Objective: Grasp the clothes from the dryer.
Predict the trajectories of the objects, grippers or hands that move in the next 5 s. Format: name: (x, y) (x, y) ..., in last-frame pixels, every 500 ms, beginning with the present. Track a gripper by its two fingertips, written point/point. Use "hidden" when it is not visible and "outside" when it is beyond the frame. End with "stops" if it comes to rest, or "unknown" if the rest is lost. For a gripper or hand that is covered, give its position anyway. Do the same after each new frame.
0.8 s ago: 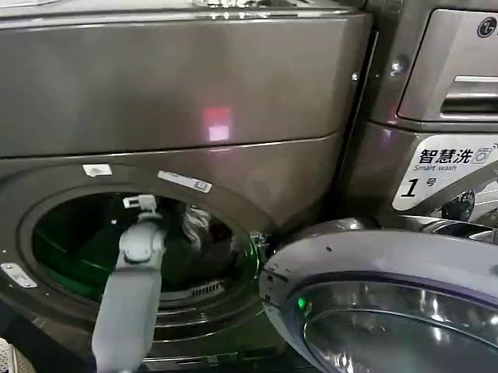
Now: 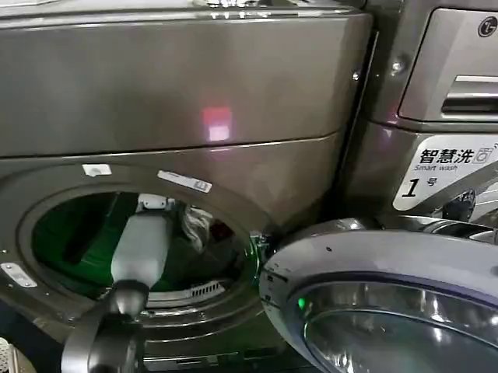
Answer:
bundle of clothes: (201, 242) (201, 242) (201, 242) (201, 244) (201, 246) (204, 246) (205, 242) (203, 231) (199, 221) (193, 219) (189, 226)
left gripper: (154, 197)/(185, 197) (164, 200)/(191, 197) (174, 203)/(198, 197) (181, 218)/(204, 212) (187, 232)/(210, 226) (196, 235)/(210, 229) (196, 229)/(202, 226) (190, 218)/(197, 216) (190, 207)/(196, 206) (179, 204)/(185, 204) (170, 205)/(176, 205)

